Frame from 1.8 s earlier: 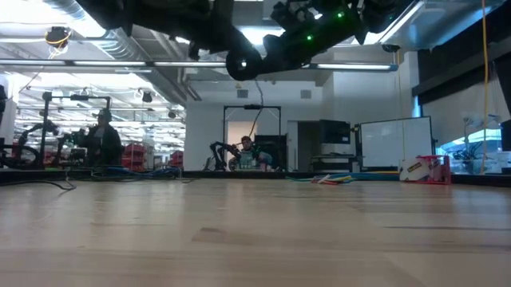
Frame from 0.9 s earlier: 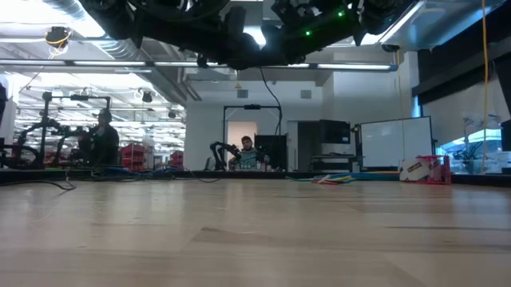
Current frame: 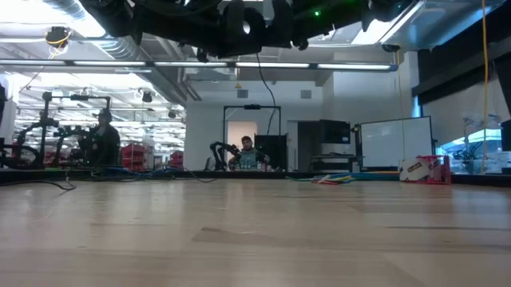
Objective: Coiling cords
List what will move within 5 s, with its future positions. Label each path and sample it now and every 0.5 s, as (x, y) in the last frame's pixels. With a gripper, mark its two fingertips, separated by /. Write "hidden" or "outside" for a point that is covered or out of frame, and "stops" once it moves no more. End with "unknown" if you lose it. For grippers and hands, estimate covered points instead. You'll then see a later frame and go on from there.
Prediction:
black round spool: (248, 26) (245, 10) hidden hidden hidden (243, 24) (238, 32) (236, 31) hidden hidden hidden
thin black cord: (203, 148) (196, 146) (188, 142) (178, 142) (166, 143) (160, 143) (164, 146) (175, 146) (180, 142) (179, 141) (174, 142)
robot's left gripper: (260, 60)/(260, 60) (260, 60)/(260, 60) (259, 64)/(259, 64) (259, 66)/(259, 66) (229, 64)/(229, 64) (202, 18)/(202, 18) (218, 15)/(218, 15) (249, 15)/(249, 15) (257, 41)/(257, 41) (254, 53)/(254, 53) (254, 55)/(254, 55)
robot's right gripper: (253, 39)/(253, 39) (249, 21)/(249, 21) (247, 4)/(247, 4) outside outside (260, 9)/(260, 9) (250, 53)/(250, 53) (243, 48)/(243, 48) (240, 14)/(240, 14) outside outside

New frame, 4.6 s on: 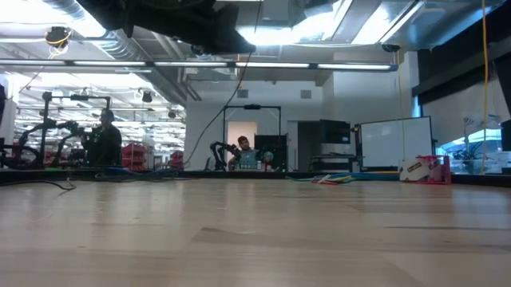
black round spool: hidden hidden hidden hidden (243, 50) (238, 36) (237, 14) (232, 22) (231, 24) (228, 18) (226, 12)
thin black cord: (179, 141) (172, 142) (166, 142) (163, 144) (165, 146) (174, 148) (176, 147) (172, 147) (168, 146) stops
robot's left gripper: (254, 55)/(254, 55) (253, 56)/(253, 56) (232, 54)/(232, 54) (209, 17)/(209, 17) (225, 21)/(225, 21) (250, 42)/(250, 42) (252, 47)/(252, 47) (253, 12)/(253, 12) (249, 15)/(249, 15) (253, 4)/(253, 4) (257, 11)/(257, 11)
robot's right gripper: outside outside outside (268, 41)/(268, 41) (250, 69)/(250, 68) (238, 60)/(238, 60) (238, 26)/(238, 26) (237, 43)/(237, 44) (238, 47)/(238, 47) (233, 39)/(233, 39) (231, 23)/(231, 23)

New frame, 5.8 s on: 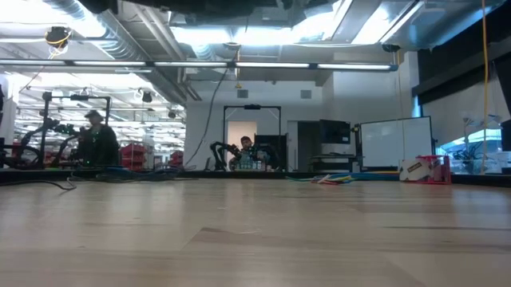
robot's left gripper: (253, 22)/(253, 22) (252, 28)/(252, 28) (248, 46)/(248, 46) (248, 42)/(251, 42) (244, 8)/(249, 4) (260, 16)/(265, 13) (262, 2)/outside (265, 2)/(265, 2) outside (262, 10)/(265, 9) (258, 18)/(259, 18)
robot's right gripper: (236, 1)/(236, 1) outside outside outside outside outside outside outside outside outside outside

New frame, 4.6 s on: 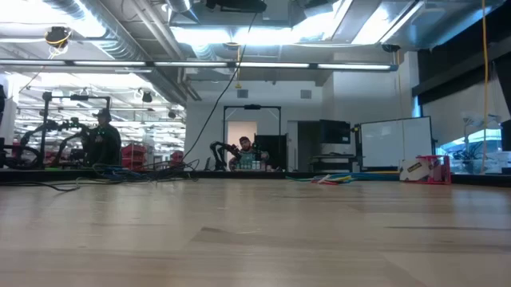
black round spool: hidden hidden hidden (266, 16) (263, 1) hidden hidden hidden (252, 26) (248, 31) (245, 36)
thin black cord: (175, 143) (172, 143) (168, 143) (162, 143) (166, 143) (163, 143) (163, 144) (163, 145) (164, 145) (167, 147) (169, 148)
robot's left gripper: (263, 10)/(265, 10) (255, 22)/(255, 22) (234, 14)/(234, 14) outside (215, 18)/(215, 18) (205, 11)/(206, 11) (213, 36)/(213, 36) (213, 4)/(213, 4) (211, 17)/(211, 17) (205, 30)/(206, 30) (227, 2)/(227, 2)
robot's right gripper: outside outside (277, 4)/(277, 4) (272, 30)/(272, 30) (263, 13)/(263, 13) (263, 8)/(263, 8) outside (266, 26)/(267, 26) (258, 44)/(258, 44) (252, 30)/(252, 30) (259, 60)/(259, 59)

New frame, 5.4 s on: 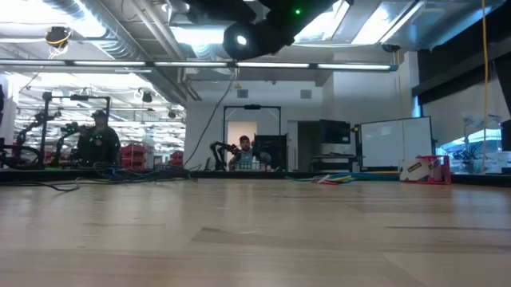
black round spool: (242, 41) (240, 13) (242, 2) hidden hidden hidden hidden (256, 31) (243, 46) (241, 27) (244, 11)
thin black cord: (172, 149) (173, 146) (175, 145) (181, 147) (180, 148) (176, 147) (168, 144) (166, 145) (175, 155) (180, 159) (184, 160)
robot's left gripper: (253, 17)/(253, 16) (261, 25)/(261, 25) (261, 26)/(261, 26) (265, 20)/(266, 20) (243, 45)/(244, 45) (237, 58)/(237, 58) (208, 36)/(208, 36) (203, 5)/(203, 5) (240, 20)/(240, 20) (255, 48)/(255, 48) (253, 56)/(253, 56)
robot's right gripper: (250, 58)/(251, 58) (247, 22)/(247, 22) outside outside outside outside outside (264, 54)/(264, 54) (249, 63)/(249, 63) (244, 51)/(244, 51) (248, 26)/(248, 26)

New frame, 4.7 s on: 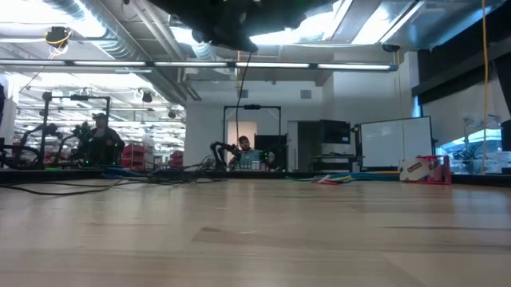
black round spool: (243, 18) (244, 6) (247, 11) (245, 30) (242, 53) (240, 50) (237, 50) (237, 46) (236, 42) (232, 34) (230, 30)
thin black cord: (182, 159) (185, 160) (188, 161) (192, 163) (195, 165) (195, 165) (191, 164) (191, 163) (190, 162) stops
robot's left gripper: (255, 51)/(255, 51) (249, 63)/(249, 63) (221, 95)/(222, 96) (205, 48)/(207, 50) (221, 39)/(224, 38) (226, 40)/(227, 36) (225, 40)/(226, 37) (226, 40)/(226, 38) (226, 38)/(226, 38) (227, 36)/(227, 36) (227, 34)/(227, 34)
robot's right gripper: (246, 38)/(246, 38) (249, 27)/(249, 27) (251, 32)/(251, 32) (256, 51)/(256, 52) (245, 78)/(245, 78) (239, 74)/(239, 74) (239, 72)/(239, 72) (236, 67)/(236, 67) (235, 66)/(235, 67) (236, 68)/(236, 68) (229, 61)/(230, 63)

